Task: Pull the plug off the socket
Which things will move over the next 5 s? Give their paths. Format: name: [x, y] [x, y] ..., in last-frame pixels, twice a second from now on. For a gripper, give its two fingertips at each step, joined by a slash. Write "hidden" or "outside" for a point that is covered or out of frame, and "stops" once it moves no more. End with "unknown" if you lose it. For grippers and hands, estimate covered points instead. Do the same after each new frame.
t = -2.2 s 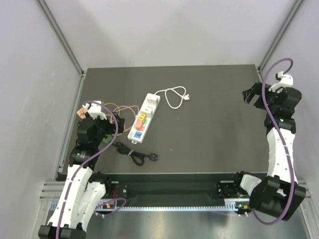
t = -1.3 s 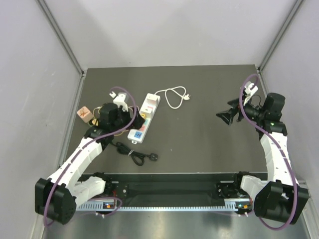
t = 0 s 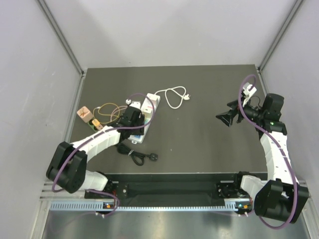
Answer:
white power strip: [144, 118] [144, 118] [149, 117] [160, 116] [171, 117] [173, 115] [174, 114] [178, 112] stops
pink charger with cable: hidden hidden hidden hidden hidden hidden hidden [158, 89] [152, 37] [151, 17] [152, 21]
yellow plug adapter: hidden hidden hidden [159, 116] [168, 116] [171, 115] hidden [175, 113] [175, 113] [178, 112] [180, 112]
small white charger: [147, 111] [147, 111] [150, 109] [161, 107] [170, 106] [170, 106] [167, 106] [171, 105] [171, 104] [176, 104] [180, 104]
pinkish white adapter: [152, 100] [152, 100] [154, 98] [162, 96] [170, 96] [167, 96] [164, 96] [168, 93] [168, 93] [173, 93] [177, 93]
robot's left gripper: [132, 129]/[142, 130] [135, 127]/[142, 127] [140, 127]/[145, 128] [157, 124]/[161, 123] [166, 126]/[171, 125] [170, 125]/[174, 122] [168, 120]/[173, 118] [157, 94]/[163, 94] [150, 34]/[158, 33] [144, 15]/[153, 14] [156, 31]/[164, 31]
robot's right gripper: [216, 115]/[227, 105] [216, 116]/[226, 106] [212, 118]/[221, 108] [175, 130]/[182, 126] [169, 134]/[178, 135] [175, 134]/[177, 134] [177, 132]/[180, 132] [182, 129]/[184, 130] [183, 129]/[185, 129] [182, 128]/[188, 128] [188, 122]/[196, 121]

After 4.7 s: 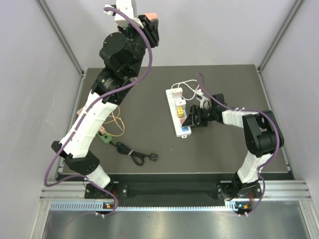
pink charger with cable: [151, 17] [153, 24] [145, 23] [130, 20] [132, 42] [126, 49] hidden hidden hidden hidden [129, 84]
robot's left gripper: [148, 20]/[156, 20] [156, 33]/[163, 33] [147, 26]/[154, 24] [132, 22]/[138, 19] [131, 43]/[137, 41] [126, 55]/[131, 52] [134, 46]/[139, 44] outside [131, 21]/[136, 18] [128, 66]/[132, 63] [126, 82]/[129, 79]
robot's right gripper: [183, 125]/[191, 126] [186, 121]/[191, 114] [140, 137]/[141, 120] [119, 126]/[122, 116] [129, 102]/[131, 97] [151, 125]/[153, 109] [173, 121]/[175, 103] [190, 129]/[193, 113] stops

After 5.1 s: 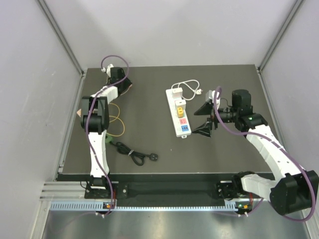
white power strip: [178, 113] [178, 113] [178, 113] [178, 113] [178, 113] [178, 113] [178, 113] [178, 113] [178, 114] [179, 119] [187, 115]
yellow plug adapter: [180, 112] [180, 112] [180, 112] [180, 112] [180, 112] [180, 112] [180, 112] [180, 112] [179, 114] [177, 119] [184, 114]
small white charger: [180, 104] [180, 104] [180, 104] [180, 104] [180, 104] [180, 104] hidden hidden hidden hidden [188, 104]
pinkish white adapter: [177, 93] [177, 93] [177, 93] [177, 93] [177, 93] [177, 93] hidden hidden hidden hidden [190, 93]
robot's left gripper: [126, 85]/[130, 82] [122, 84]/[130, 76] [118, 91]/[125, 80] [118, 105]/[126, 95] [125, 107]/[134, 100] [166, 112]/[175, 109] [175, 112]/[185, 109] [176, 111]/[183, 109] [176, 113]/[181, 112] [176, 117]/[181, 116] [184, 111]/[188, 109]
robot's right gripper: [192, 130]/[194, 114] [194, 129]/[197, 113] [197, 126]/[201, 111] [198, 126]/[202, 111] [198, 126]/[202, 111] [202, 119]/[209, 107] [202, 117]/[210, 105] [202, 117]/[210, 104] [205, 115]/[213, 103] [194, 120]/[201, 115] [187, 123]/[195, 124]

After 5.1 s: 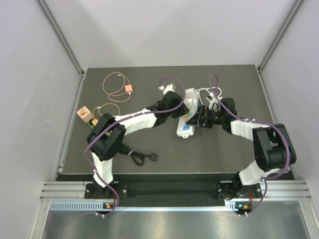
white power strip: [188, 114] [194, 114] [198, 114] [197, 114] [196, 115] [196, 116] [196, 117] [195, 118] stops
yellow plug adapter: [185, 113] [175, 108] [159, 100] [139, 93] [135, 94] stops
pinkish white adapter: [190, 93] [191, 93] [191, 93] [188, 95] [186, 96] [185, 97] [184, 99] hidden hidden hidden hidden
robot's left gripper: [184, 111]/[189, 110] [193, 107]/[197, 106] [164, 100]/[168, 98] [135, 93]/[138, 91] [130, 95]/[139, 90] [140, 94]/[148, 89] [177, 103]/[185, 103] [185, 107]/[193, 113] [187, 108]/[194, 116] [189, 110]/[193, 114] [186, 111]/[191, 114]
robot's right gripper: [186, 123]/[195, 125] [192, 125]/[194, 126] [199, 122]/[201, 123] [199, 124]/[201, 125] [198, 124]/[200, 125] [199, 124]/[201, 125] [199, 126]/[201, 127] [198, 126]/[200, 127] [198, 126]/[200, 127] [198, 126]/[200, 126] [199, 123]/[201, 123]

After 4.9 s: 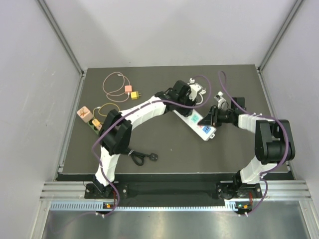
white power strip: [193, 118] [193, 118] [192, 118] [195, 117] [198, 115] stops
small white charger: hidden hidden hidden hidden [171, 107] [142, 93] [137, 85] [137, 86] [136, 88] hidden [136, 88]
robot's left gripper: [187, 111]/[191, 114] [187, 110]/[191, 115] [185, 110]/[189, 113] [190, 109]/[195, 114] [174, 105]/[179, 108] [137, 92]/[142, 91] [135, 82]/[139, 80] [131, 89]/[139, 85] [127, 81]/[138, 78] [164, 93]/[173, 97] [176, 93]/[185, 100]
robot's right gripper: [199, 123]/[200, 124] [199, 123]/[200, 124] [198, 122]/[200, 123] [200, 122]/[202, 122] [204, 120]/[206, 120] stops

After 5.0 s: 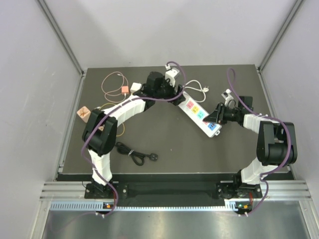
white power strip: [198, 115] [198, 115] [197, 115] [197, 115] [196, 115] [196, 115] [196, 114] [196, 113] [199, 112] [203, 111] [205, 111]
pinkish white adapter: hidden hidden hidden hidden hidden hidden hidden hidden hidden [176, 94] [150, 90]
robot's left gripper: [176, 93]/[185, 99] [180, 92]/[188, 98] [180, 100]/[184, 103] [180, 101]/[184, 104] [176, 101]/[180, 104] [176, 100]/[181, 103] [176, 100]/[180, 103] [175, 99]/[179, 101] [175, 99]/[180, 101] [174, 98]/[178, 101] [141, 92]/[146, 92]
robot's right gripper: [204, 120]/[206, 120] [204, 119]/[206, 120] [204, 119]/[205, 120] [204, 120]/[206, 120] [203, 120]/[204, 121] [203, 119]/[204, 119] [203, 119]/[204, 119] [203, 119]/[205, 119] [203, 118]/[205, 118] [209, 117]/[212, 117] [210, 117]/[213, 117]

